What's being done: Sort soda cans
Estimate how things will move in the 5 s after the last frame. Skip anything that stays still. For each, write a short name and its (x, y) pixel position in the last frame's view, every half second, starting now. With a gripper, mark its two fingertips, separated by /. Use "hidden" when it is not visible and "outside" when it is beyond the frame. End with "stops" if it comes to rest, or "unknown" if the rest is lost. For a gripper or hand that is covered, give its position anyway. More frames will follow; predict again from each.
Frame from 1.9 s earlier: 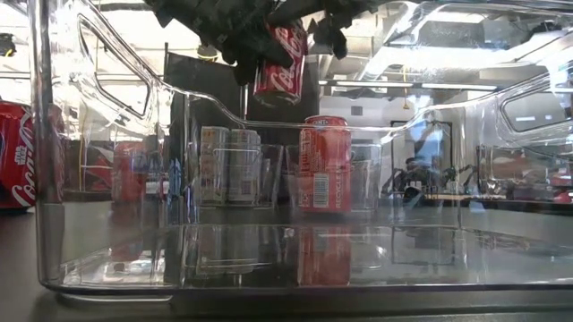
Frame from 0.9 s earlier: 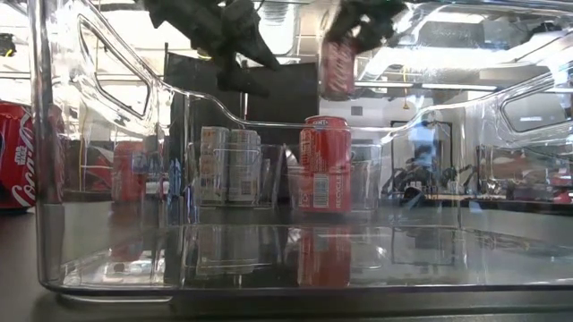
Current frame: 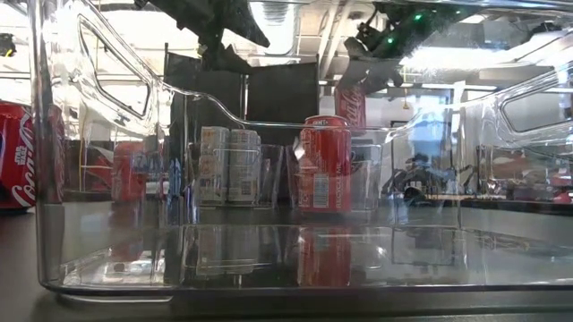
red Coca-Cola can: (351, 113) (362, 143) (355, 166) (353, 174) stops
robot's left gripper: (256, 70)/(268, 42) (257, 70)/(267, 43) (256, 70)/(268, 44) (255, 71)/(268, 45) (255, 70)/(268, 43) (200, 111)/(223, 101) (126, 117)/(147, 98) (35, 98)/(46, 88) outside/(2, 124) (45, 144)/(52, 131) (99, 156)/(102, 145)
robot's right gripper: (338, 89)/(352, 95) (349, 115)/(363, 121) (333, 146)/(347, 152) (336, 158)/(351, 162) (335, 130)/(357, 140) (352, 88)/(372, 103) (345, 77)/(364, 97) (338, 79)/(356, 100) stops

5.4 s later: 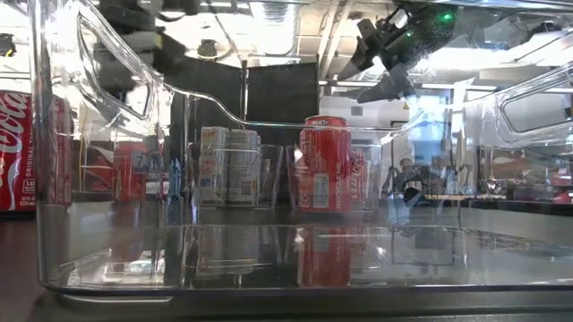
red Coca-Cola can: (23, 154) (22, 153) (20, 153) (84, 157) (201, 165) (242, 135) (279, 86) (282, 82) stops
robot's left gripper: (116, 122)/(118, 110) (48, 105)/(60, 84) outside/(13, 118) (60, 145)/(72, 122) (200, 164)/(203, 152) (248, 130)/(249, 121) (287, 83)/(287, 69) (294, 69)/(296, 54) (288, 74)/(291, 58) (286, 77)/(292, 63) (290, 75)/(297, 59)
robot's right gripper: (338, 79)/(358, 101) (341, 84)/(361, 104) (342, 85)/(362, 106) (342, 85)/(363, 107) (333, 66)/(351, 96) (331, 50)/(347, 84) (329, 26)/(335, 62) (303, 26)/(312, 63) (284, 43)/(295, 73) (286, 48)/(294, 68) (287, 46)/(301, 83)

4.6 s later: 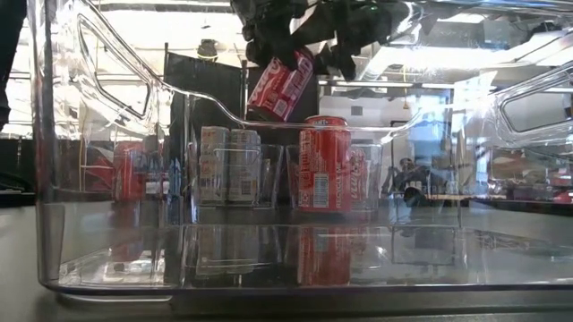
red Coca-Cola can: (281, 84) (285, 83) (286, 84) (311, 99) (335, 134) (333, 161) hidden hidden hidden hidden hidden
robot's left gripper: (287, 77)/(293, 62) (290, 74)/(298, 59) (292, 73)/(301, 58) (277, 80)/(288, 64) (259, 45)/(270, 28) (218, 54)/(232, 44) (197, 45)/(213, 32) (143, 21)/outside outside/(32, 52) outside outside
robot's right gripper: (286, 47)/(295, 71) (288, 47)/(300, 81) (289, 53)/(298, 77) (313, 42)/(322, 62) (317, 117)/(328, 124) (307, 152)/(318, 157) (308, 135)/(326, 144) (315, 87)/(331, 104) (311, 50)/(325, 78) (305, 25)/(314, 61) (334, 24)/(331, 62)

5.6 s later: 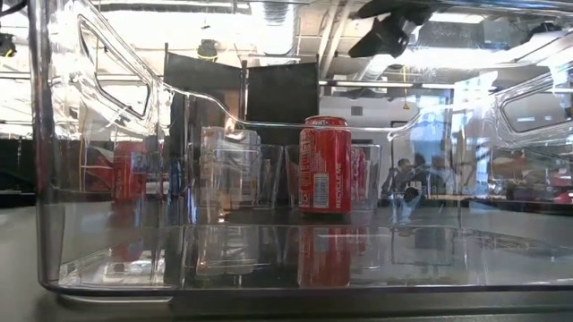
red Coca-Cola can with dark graphic: hidden hidden hidden hidden hidden (157, 151) (161, 153) (166, 156) stops
robot's left gripper: outside outside outside (5, 104)/(56, 95) (114, 123)/(148, 117) (130, 124)/(163, 116) (129, 121)/(166, 111) (136, 127)/(172, 112) (191, 123)/(230, 98) (156, 56)/(169, 23) (104, 85)/(87, 68)
robot's right gripper: (362, 13)/(353, 52) (367, 13)/(356, 51) (365, 19)/(356, 48) (362, 25)/(355, 52) (366, 30)/(359, 57) (366, 37)/(360, 63) (357, 38)/(354, 62) (357, 35)/(355, 62) (364, 13)/(357, 47) (333, 10)/(321, 50) (252, 38)/(253, 76)

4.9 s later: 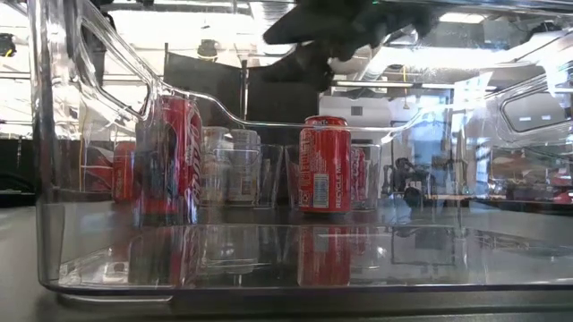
red Coca-Cola can with dark graphic: (168, 157) (168, 157) (168, 157) (192, 150) (216, 142) (288, 100) (350, 111) (359, 137) (353, 156) (355, 166) (355, 175)
robot's left gripper: (96, 75)/(82, 58) (115, 118)/(96, 107) (129, 119)/(108, 110) (159, 115)/(143, 104) (159, 108)/(151, 94) (169, 56)/(169, 35) (167, 53)/(170, 30) (174, 56)/(179, 36) (171, 55)/(178, 34) (181, 56)/(189, 36) (182, 55)/(191, 34)
robot's right gripper: (272, 33)/(268, 71) (197, 48)/(207, 91) (173, 97)/(187, 129) (181, 103)/(189, 134) (200, 103)/(207, 127) (275, 34)/(281, 54) (349, 90)/(356, 100) (344, 114)/(353, 123) (341, 134)/(350, 141) (343, 132)/(351, 140) (336, 148)/(347, 159)

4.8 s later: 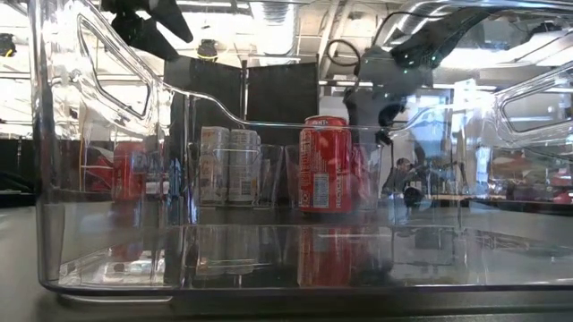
red Coca-Cola can with dark graphic: (355, 174) (355, 176) (355, 176) (355, 176) (355, 176) (355, 176) (355, 176) (355, 175) (381, 138) (409, 141) (423, 175)
robot's left gripper: (182, 56)/(190, 35) (182, 54)/(190, 33) (195, 58)/(202, 42) (200, 57)/(210, 39) (199, 57)/(209, 39) (198, 61)/(209, 41) (184, 73)/(197, 54) (171, 82)/(181, 68) (172, 82)/(178, 70) (177, 81)/(186, 71) (181, 83)/(195, 74)
robot's right gripper: (339, 149)/(348, 158) (342, 118)/(355, 133) (332, 123)/(336, 131) (311, 135)/(318, 144) (333, 126)/(342, 129) (336, 130)/(354, 138) (332, 134)/(357, 145) (333, 162)/(360, 169) (345, 119)/(364, 127) (406, 133)/(428, 136) (404, 163)/(432, 166)

